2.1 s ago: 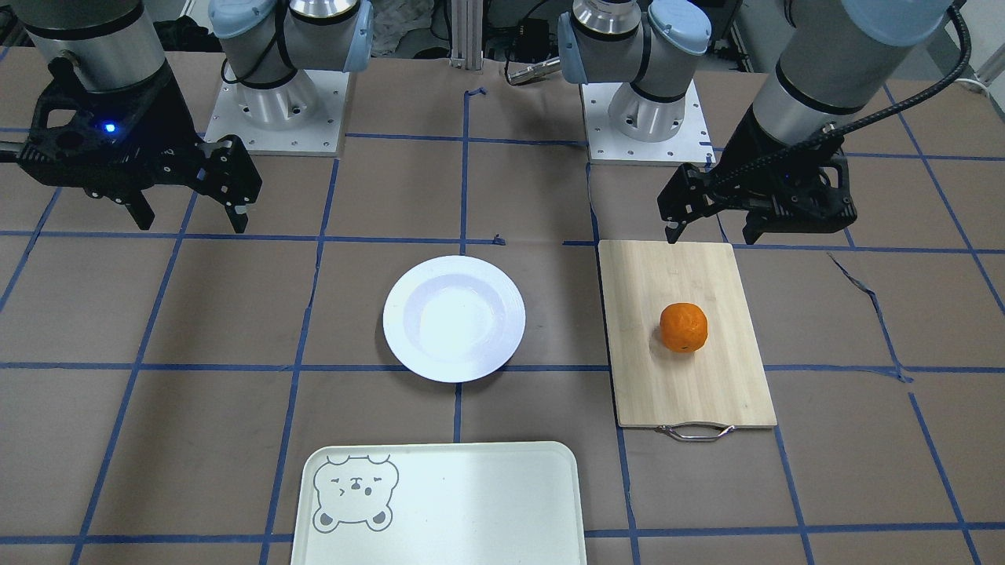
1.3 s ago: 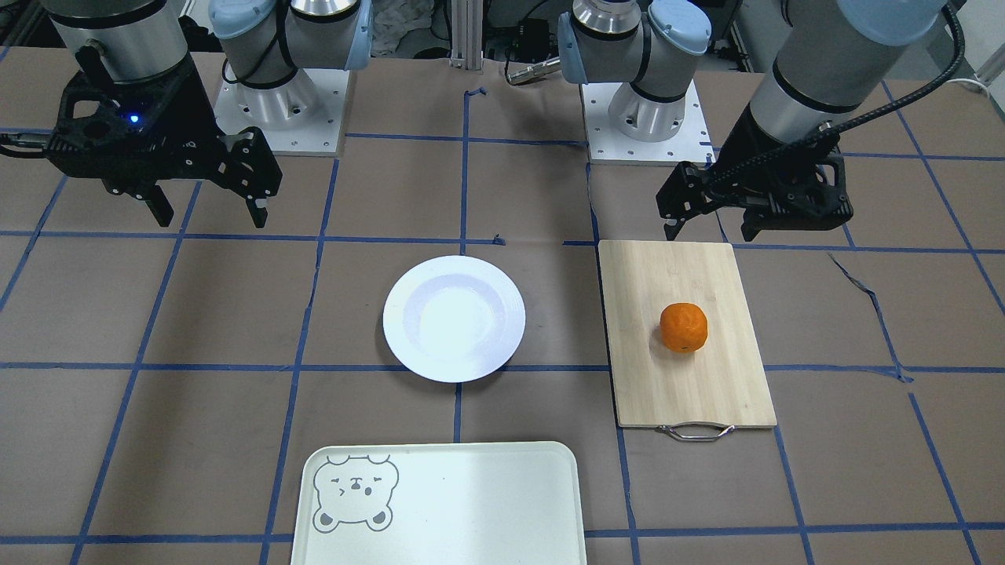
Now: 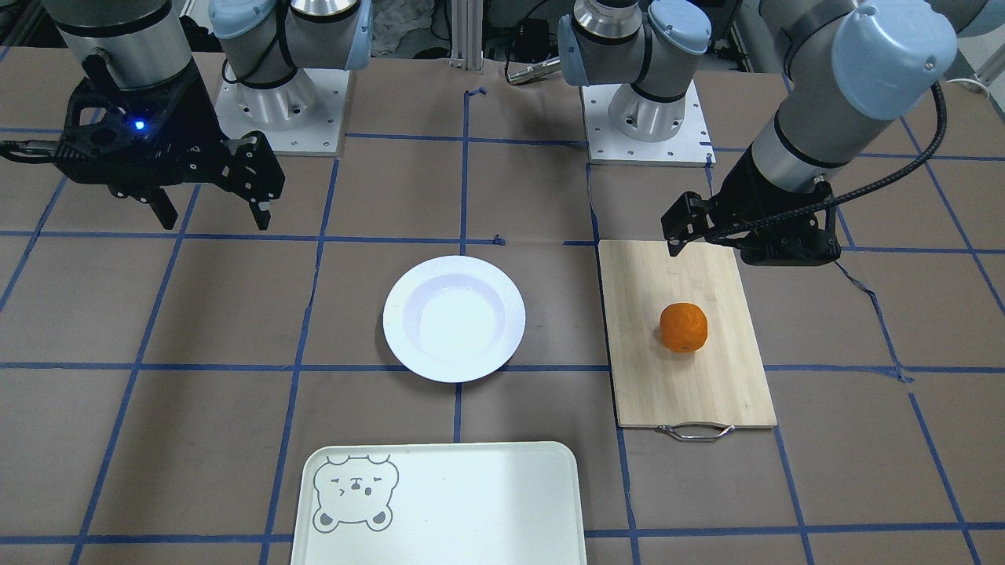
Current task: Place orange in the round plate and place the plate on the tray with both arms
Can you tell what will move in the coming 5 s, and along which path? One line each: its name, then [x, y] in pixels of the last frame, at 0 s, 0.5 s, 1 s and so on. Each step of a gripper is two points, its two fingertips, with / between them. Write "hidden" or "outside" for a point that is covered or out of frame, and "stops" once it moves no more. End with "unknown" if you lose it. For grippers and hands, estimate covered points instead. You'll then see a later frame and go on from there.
orange: [683, 326] [683, 326] [683, 326] [683, 327] [681, 332] [633, 345] [557, 323] [480, 300] [473, 310] [468, 321] [468, 317]
robot's left gripper: [741, 252]/[676, 251] [740, 298]/[681, 291] [717, 326]/[663, 317] [707, 340]/[656, 332] [706, 350]/[666, 344] [659, 362]/[613, 362] [536, 330]/[492, 335] [498, 306]/[457, 310] [487, 303]/[444, 305] [509, 311]/[451, 309] [595, 313]/[532, 315]
robot's right gripper: [262, 224]/[177, 223] [263, 225]/[178, 224] [263, 225]/[178, 224] [263, 225]/[178, 224] [262, 226]/[178, 224] [261, 226]/[176, 225] [259, 224]/[174, 223] [259, 224]/[173, 224] [265, 221]/[180, 222] [267, 229]/[185, 230] [332, 279]/[268, 278]

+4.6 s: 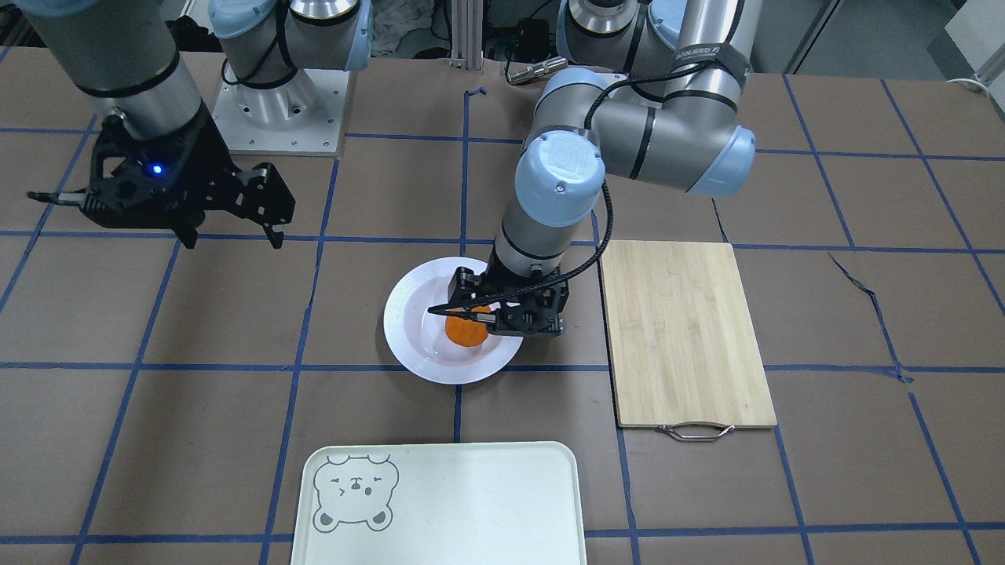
orange: [466, 323] [468, 315] [470, 306] [470, 301] [468, 301] [468, 301] [468, 301] [472, 303] [477, 306] [482, 335] [488, 369]
white round plate: [454, 319] [454, 319] [454, 319] [454, 319] [454, 319] [454, 319] [454, 319] [453, 319] [452, 320] [455, 351] [458, 386]
robot's left gripper: [526, 315]/[467, 312] [619, 308]/[555, 312] [724, 273]/[658, 289] [746, 252]/[677, 267] [741, 233]/[670, 244] [737, 231]/[667, 241] [739, 227]/[669, 237] stops
robot's right gripper: [276, 240]/[197, 240] [356, 286]/[297, 285] [405, 301]/[359, 300] [430, 312]/[387, 308] [435, 312]/[392, 307] [434, 309]/[394, 303] [434, 309]/[400, 303] [428, 309]/[409, 306] [420, 309]/[414, 308] [425, 308]/[422, 307] [422, 336]/[419, 335]

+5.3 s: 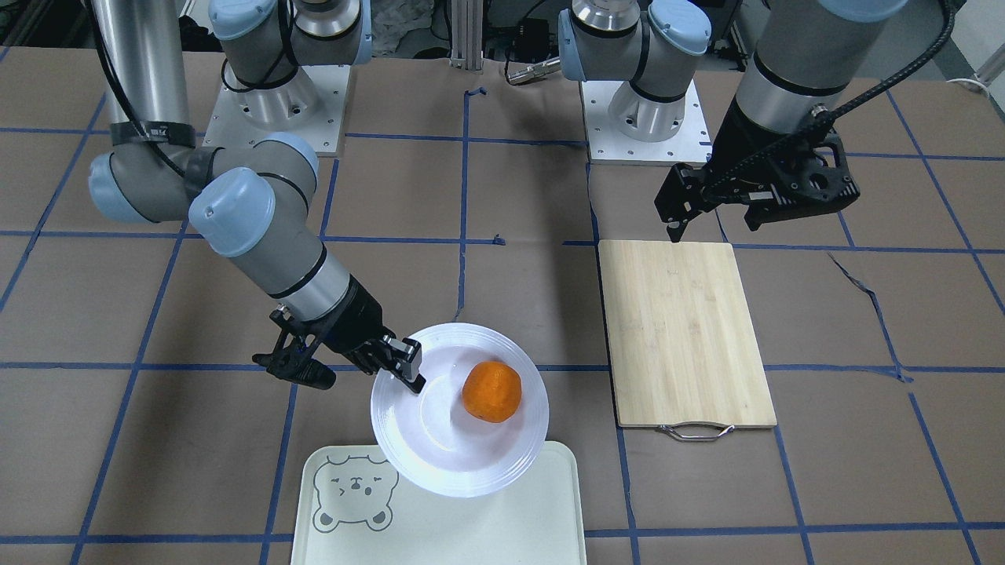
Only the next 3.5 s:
orange: [492, 391] [493, 446] [495, 502] [493, 543] [478, 525] [472, 517] stops
white round plate: [460, 410] [461, 451] [462, 492] [463, 526] stops
robot's right gripper: [420, 385]/[417, 384] [423, 487]/[420, 486] [424, 520]/[421, 518] [425, 503]/[421, 500] [402, 506]/[367, 484] [303, 403]/[232, 388] [266, 232]/[182, 224] [268, 207]/[183, 204]

